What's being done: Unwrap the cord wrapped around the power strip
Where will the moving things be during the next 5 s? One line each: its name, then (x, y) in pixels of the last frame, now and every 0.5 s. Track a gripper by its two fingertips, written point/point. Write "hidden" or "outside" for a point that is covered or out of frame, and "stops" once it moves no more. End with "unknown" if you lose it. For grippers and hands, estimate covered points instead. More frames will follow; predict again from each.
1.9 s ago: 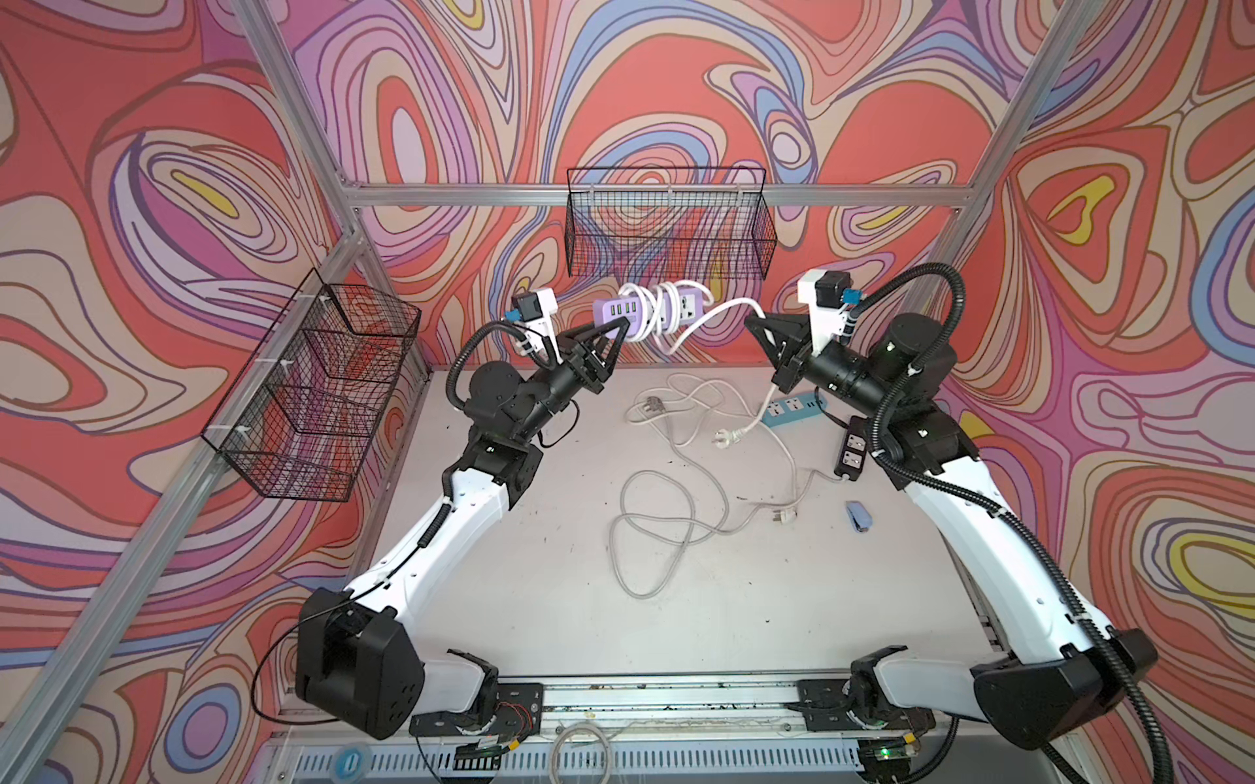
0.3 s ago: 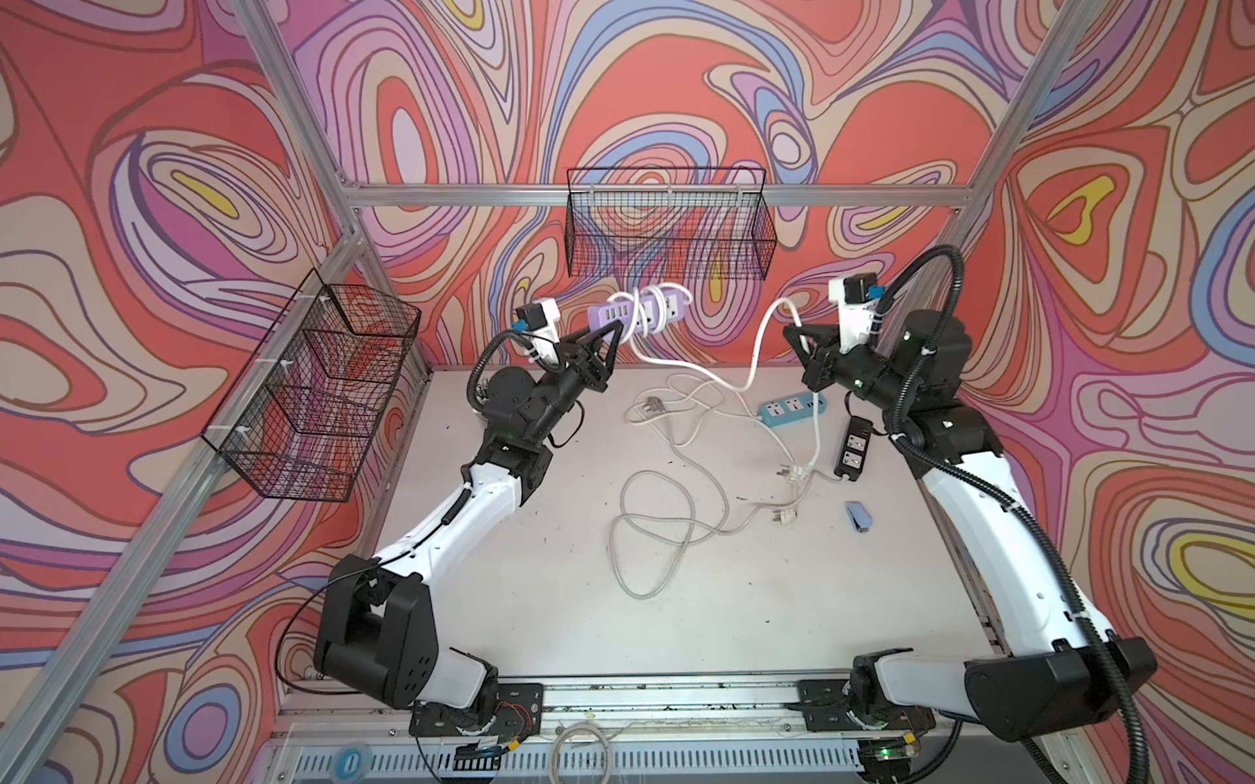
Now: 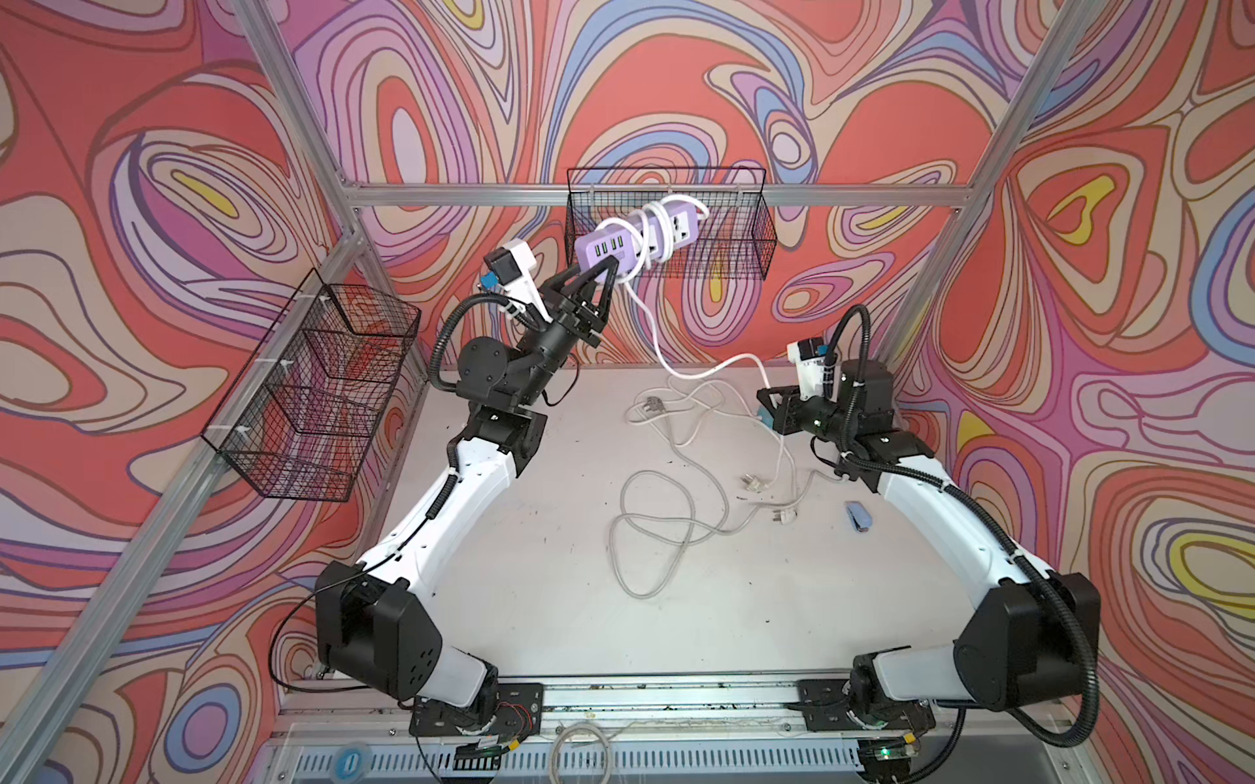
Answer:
purple power strip: (637, 237) (665, 245) (706, 263) (692, 306) (684, 351) (676, 273) (693, 331) (677, 389) (630, 315) (646, 269) (667, 381)
white power cord: (686, 314) (682, 314) (694, 337) (692, 376) (720, 376) (702, 373) (701, 396) (723, 380) (717, 368) (704, 365) (721, 394)
robot's left gripper: (602, 255)/(614, 260) (626, 260)/(635, 264) (663, 276)/(669, 279) (652, 317)/(658, 319) (646, 373)/(653, 373) (640, 280)/(648, 281) (666, 331)/(672, 332) (646, 414)/(653, 414) (603, 329)/(612, 328) (605, 259)/(612, 261) (643, 395)/(648, 395)
robot's right gripper: (759, 393)/(760, 393) (749, 371)/(782, 345) (662, 363)/(683, 327) (702, 322)/(702, 321) (765, 255)/(766, 255) (744, 379)/(745, 378) (715, 370)/(715, 370) (765, 258)/(765, 258) (802, 315)/(803, 314) (750, 394)/(750, 394) (758, 323)/(759, 323)

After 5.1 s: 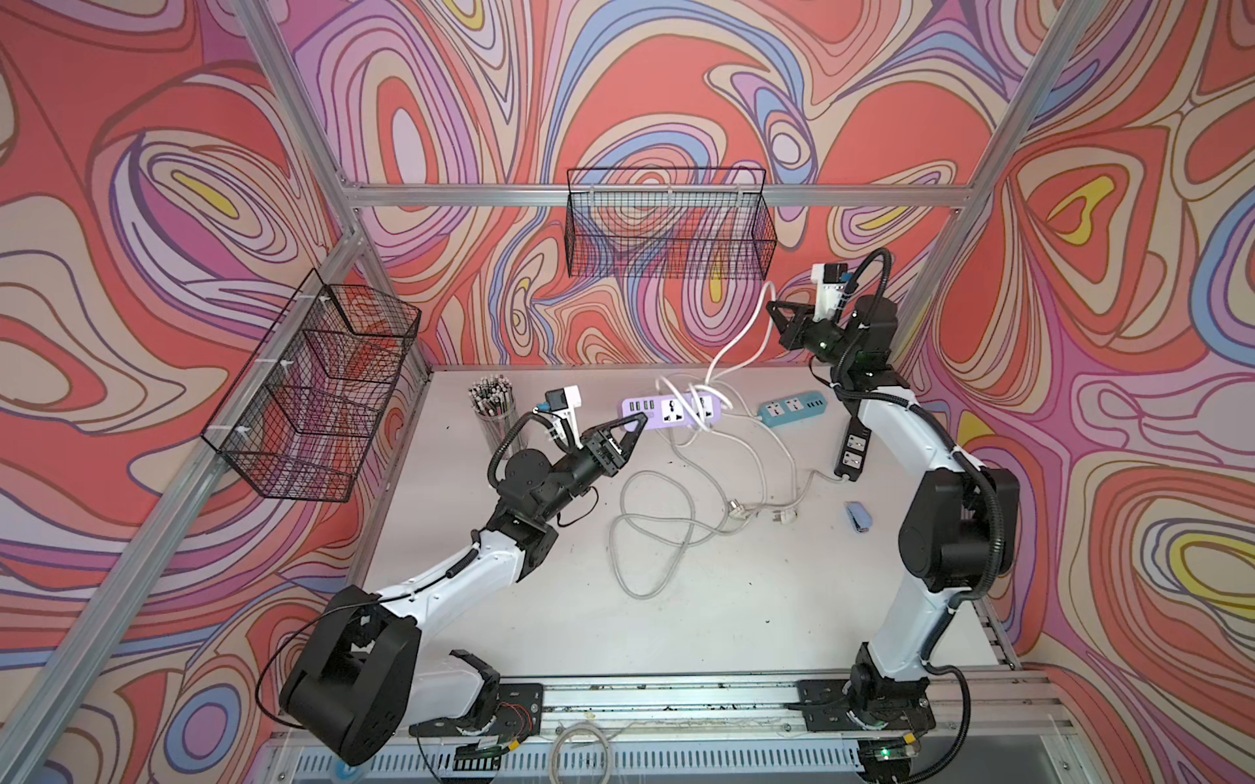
purple power strip: (671, 410) (627, 376) (577, 313) (569, 247) (593, 245) (638, 273) (665, 309) (692, 345) (658, 339) (635, 280) (639, 318)
white power cord: (726, 402) (728, 394) (721, 386) (690, 392) (684, 397) (695, 409) (706, 418) (718, 427) (728, 437) (720, 461) (722, 470)
robot's left gripper: (638, 417)/(644, 416) (612, 448)/(620, 446) (543, 338)/(554, 338) (536, 269)/(546, 271) (548, 265)/(556, 267) (623, 292)/(629, 294) (659, 307)/(664, 309) (657, 357)/(661, 358) (613, 347)/(618, 347) (601, 293)/(607, 293) (608, 327)/(615, 326)
robot's right gripper: (771, 303)/(771, 303) (888, 240)/(888, 240) (857, 336)/(857, 336) (785, 424)/(786, 424) (761, 414)/(787, 419) (716, 356)/(740, 330) (691, 337)/(708, 314) (721, 309)/(721, 308) (775, 324)/(775, 324) (739, 398)/(739, 398) (733, 387)/(765, 364)

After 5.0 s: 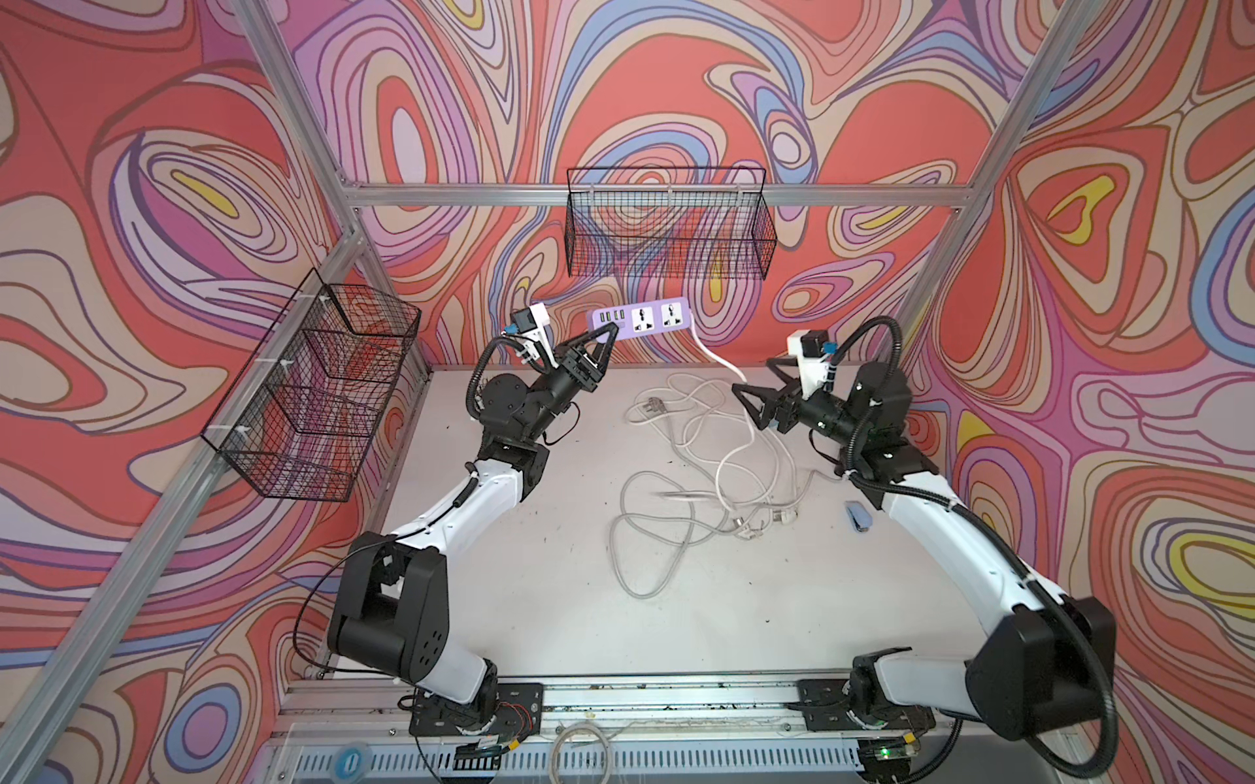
purple power strip: (639, 318) (655, 351) (663, 364) (659, 377) (652, 389) (622, 419) (612, 441) stops
white power cord: (722, 470) (724, 480) (722, 487) (718, 488) (715, 488) (702, 496) stops
robot's left gripper: (608, 327)/(615, 326) (625, 349)/(635, 350) (643, 361)/(652, 363) (644, 363)/(653, 365) (604, 351)/(643, 361) (539, 359)/(594, 374) (526, 381)/(583, 395) (522, 386)/(580, 399) (490, 424)/(549, 422) (473, 473)/(524, 469) (469, 477)/(520, 472)
robot's right gripper: (733, 387)/(765, 364) (696, 376)/(723, 326) (661, 397)/(681, 347) (665, 388)/(676, 362) (654, 397)/(665, 375) (615, 432)/(624, 416) (600, 448)/(609, 434) (595, 454)/(611, 426) (638, 401)/(665, 375) (776, 428)/(819, 427) (804, 443)/(848, 450)

